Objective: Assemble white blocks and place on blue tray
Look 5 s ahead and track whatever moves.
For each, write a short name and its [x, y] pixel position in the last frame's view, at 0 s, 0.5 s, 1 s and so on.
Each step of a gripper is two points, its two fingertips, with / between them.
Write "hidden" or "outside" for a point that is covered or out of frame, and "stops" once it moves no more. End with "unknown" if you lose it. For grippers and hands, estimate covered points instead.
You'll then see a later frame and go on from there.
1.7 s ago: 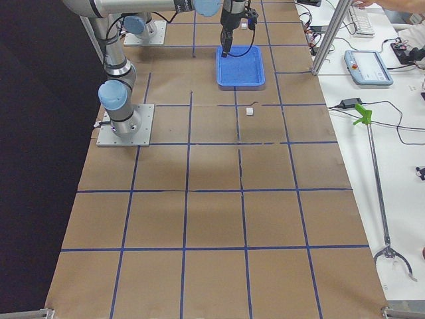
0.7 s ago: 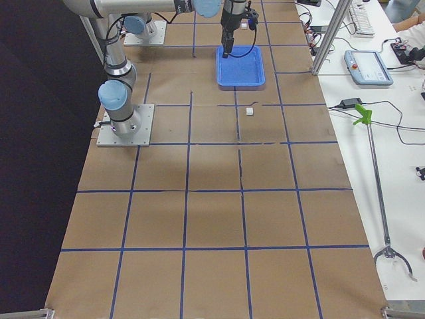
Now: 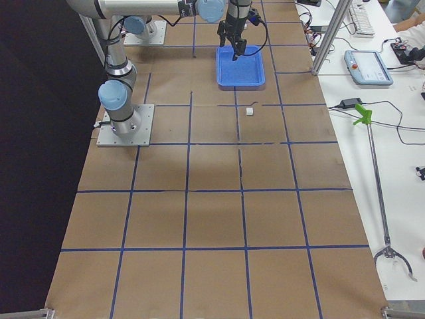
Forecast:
white block: [244, 26] hidden hidden hidden hidden hidden [244, 26] [245, 27] [245, 28] [245, 32] [241, 45]
robot's left gripper: outside outside outside/[223, 0] [235, 2]/[237, 9] [241, 11]/[244, 18] [243, 21]/[244, 28] [243, 23]/[244, 31] [243, 26]/[244, 30] [244, 25]/[245, 28] [245, 32]/[245, 36] [240, 48]/[240, 52]
robot's right gripper: [222, 48]/[234, 61] [225, 60]/[244, 66] [235, 77]/[257, 76] [238, 84]/[258, 85] [239, 98]/[257, 99] [238, 109]/[255, 109] [238, 111]/[255, 111] [240, 113]/[256, 113] [241, 112]/[256, 112] [244, 112]/[253, 112] [248, 111]/[255, 111]

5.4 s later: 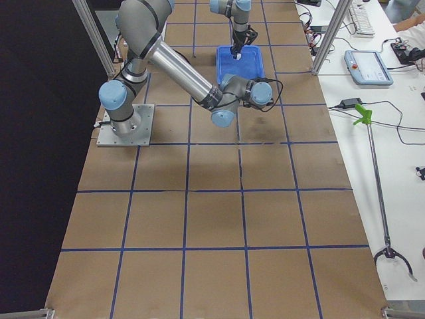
robot's left gripper: [238, 55]/[235, 59] [238, 58]/[232, 60] [236, 63]/[231, 63] [237, 63]/[231, 64] [237, 65]/[231, 66] [241, 63]/[228, 64] [240, 43]/[227, 44] [233, 18]/[219, 19] [230, 4]/[216, 6] outside/[211, 0] outside
robot's right gripper: [254, 106]/[260, 105] [250, 95]/[257, 94] [246, 89]/[253, 89] [241, 88]/[248, 88] [238, 86]/[245, 86] [237, 85]/[244, 85] [237, 81]/[244, 81] [240, 72]/[246, 72] [240, 66]/[246, 67] [237, 69]/[243, 70] [235, 70]/[241, 70]

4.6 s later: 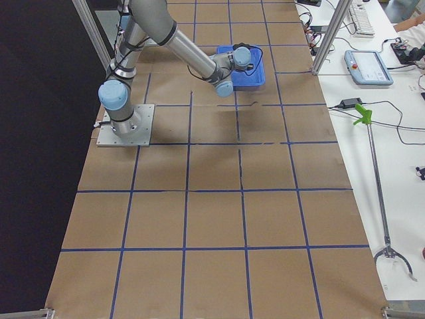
robot's left gripper: outside/[212, 0] outside outside outside stops

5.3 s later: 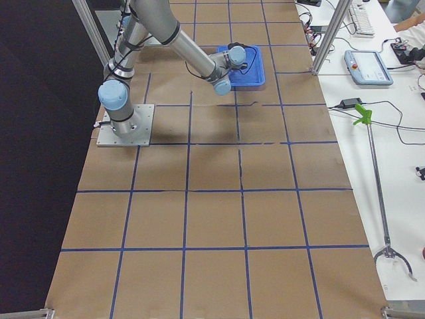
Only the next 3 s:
robot's right gripper: [231, 69]/[237, 69] [231, 67]/[240, 68] [237, 61]/[252, 64] [239, 60]/[254, 66] [242, 55]/[253, 66] [239, 47]/[242, 60] [229, 39]/[228, 52]

